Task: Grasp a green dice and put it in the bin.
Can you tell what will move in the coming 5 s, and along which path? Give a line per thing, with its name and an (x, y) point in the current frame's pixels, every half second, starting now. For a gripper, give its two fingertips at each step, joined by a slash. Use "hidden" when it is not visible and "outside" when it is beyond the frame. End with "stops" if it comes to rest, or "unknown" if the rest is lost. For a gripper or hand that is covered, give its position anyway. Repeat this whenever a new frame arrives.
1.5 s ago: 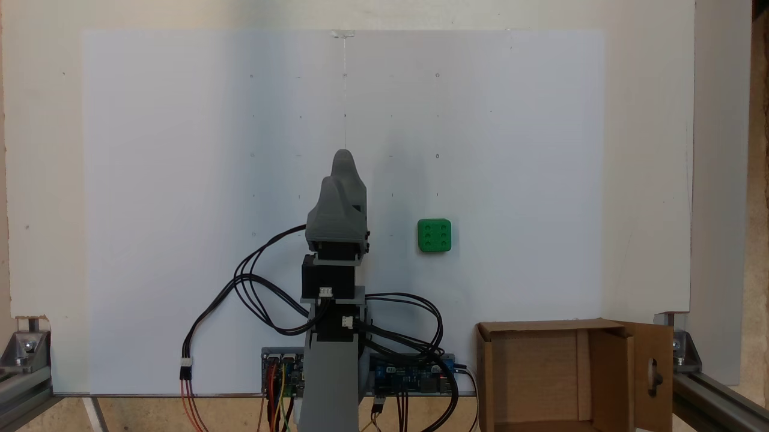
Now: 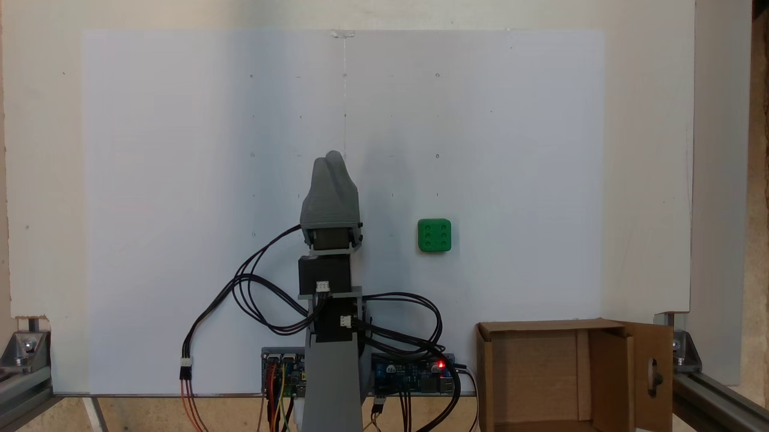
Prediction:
gray robot gripper: (334, 151)/(320, 160) (348, 153)/(340, 156) (362, 156)/(361, 153) (387, 228)/(389, 221) (404, 227)/(406, 217) (424, 233)/(424, 224) (429, 237)/(428, 227) (432, 242)/(432, 223) (433, 248)/(435, 216) (431, 253)/(435, 211) (425, 250)/(428, 203)

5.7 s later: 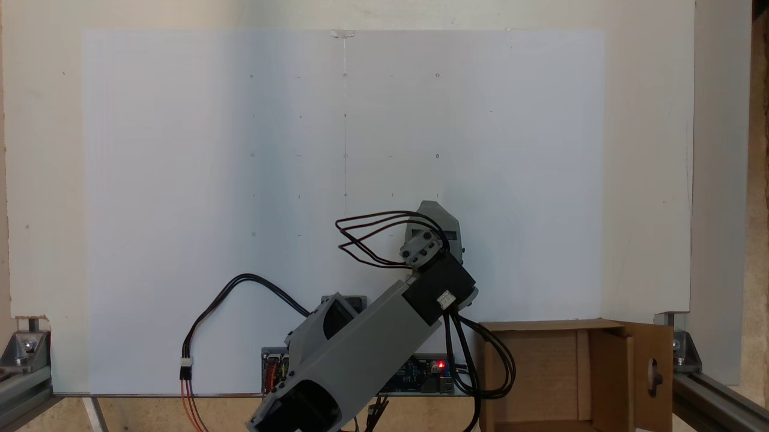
gray robot gripper: (427, 251)/(428, 202) (427, 251)/(428, 199) (431, 251)/(434, 196) (433, 251)/(437, 196) (434, 251)/(437, 197) (434, 252)/(438, 199) (434, 252)/(437, 200) (436, 251)/(441, 195) (434, 251)/(436, 201) (436, 251)/(441, 202) (435, 251)/(438, 218)

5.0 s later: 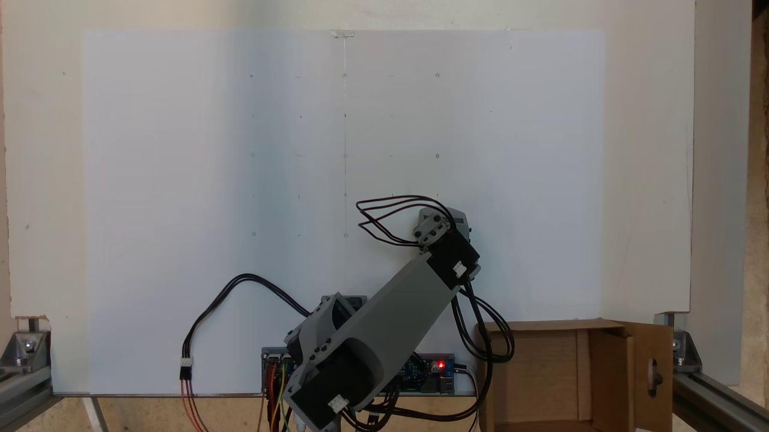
gray robot gripper: (435, 251)/(437, 220) (468, 256)/(476, 227) (501, 262)/(515, 234) (526, 294)/(550, 271) (546, 344)/(581, 330) (558, 345)/(597, 333) (499, 178)/(516, 147) (331, 127)/(329, 103) (336, 126)/(334, 110) (337, 143)/(332, 138) (340, 150)/(328, 155)

